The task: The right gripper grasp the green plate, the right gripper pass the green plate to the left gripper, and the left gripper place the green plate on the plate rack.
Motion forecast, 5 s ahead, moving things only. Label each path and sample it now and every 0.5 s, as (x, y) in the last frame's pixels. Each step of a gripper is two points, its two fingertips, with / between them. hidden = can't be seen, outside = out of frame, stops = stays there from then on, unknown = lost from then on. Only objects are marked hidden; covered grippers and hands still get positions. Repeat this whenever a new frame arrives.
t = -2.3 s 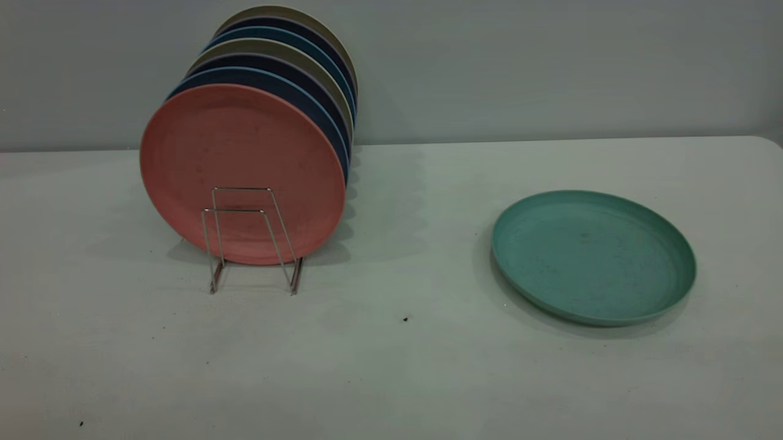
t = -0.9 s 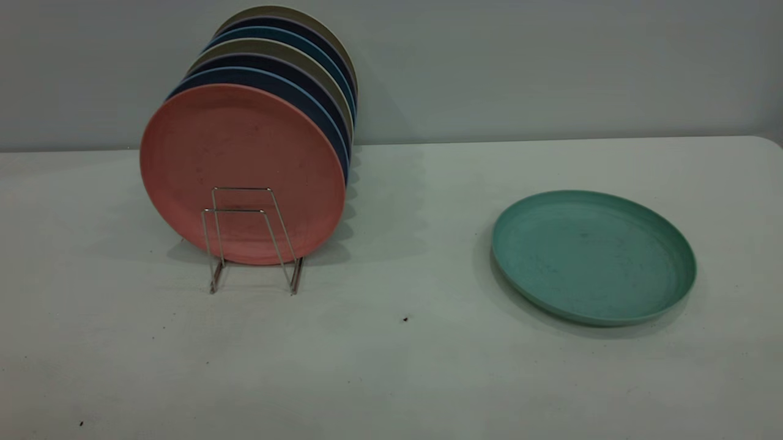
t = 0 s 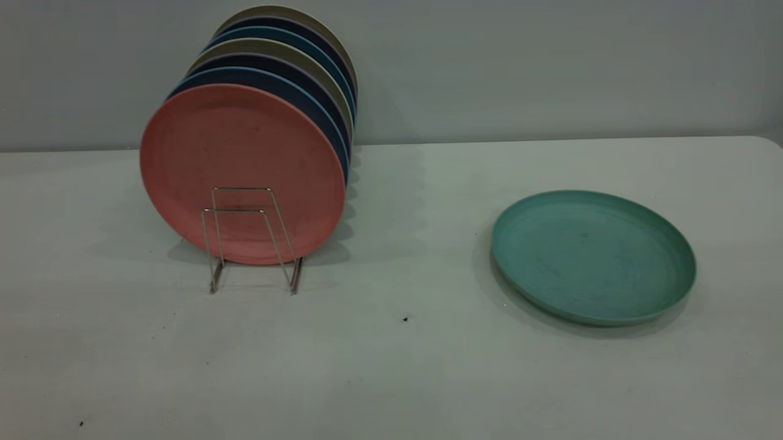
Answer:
green plate: (595, 257) (595, 257) (595, 257) (595, 257) (595, 257) (588, 256) (593, 254) (594, 248) (536, 250) (446, 218) (352, 189)
robot's left gripper: outside outside outside outside outside outside outside (39, 130)/(87, 112) (228, 162)/(269, 141) (264, 182)/(303, 160) (280, 182)/(312, 161)
robot's right gripper: outside outside (685, 210)/(728, 218) (692, 246)/(725, 261) (668, 262)/(697, 280) (658, 268)/(669, 273) (670, 267)/(671, 267) (696, 218)/(696, 218) (621, 224)/(622, 224) (538, 200)/(538, 201) (450, 176)/(451, 177)

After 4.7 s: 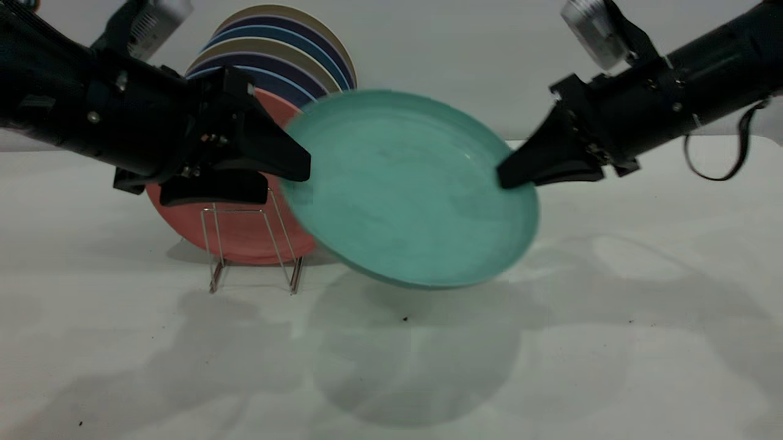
green plate: (409, 188) (335, 200) (279, 198) (163, 112) (186, 81) (198, 108) (210, 135) (220, 160) (228, 179) (234, 194) (234, 194)
robot's left gripper: (268, 190)/(307, 167) (286, 175)/(296, 170) (265, 162)/(272, 164) (175, 35)/(175, 45) outside/(206, 11) (214, 6)/(212, 17) (229, 58)/(227, 68) (239, 100)/(236, 113) (236, 87)/(226, 124) outside outside
robot's right gripper: (503, 179)/(504, 180) (452, 178)/(459, 182) (572, 189)/(605, 209) (643, 243)/(679, 252) (643, 243)/(679, 252) (644, 243)/(680, 252) (644, 243)/(680, 252) (645, 244)/(681, 253) (646, 244)/(682, 252) (654, 232)/(690, 237) (708, 120)/(758, 101)

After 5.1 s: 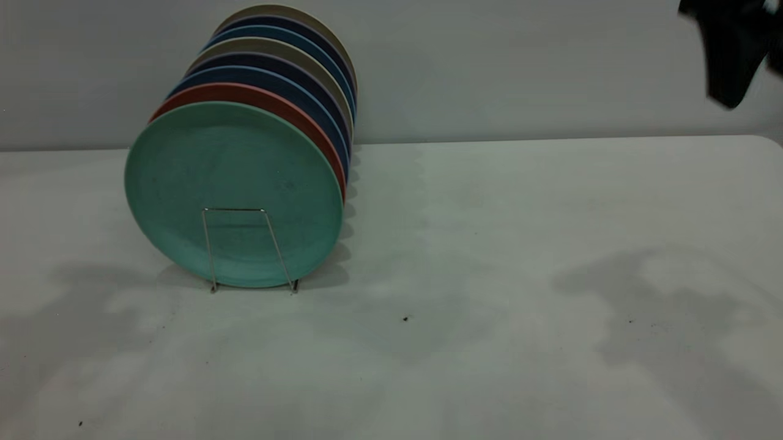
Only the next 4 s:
robot's right gripper: (719, 96)/(775, 71) outside outside outside outside outside outside outside outside

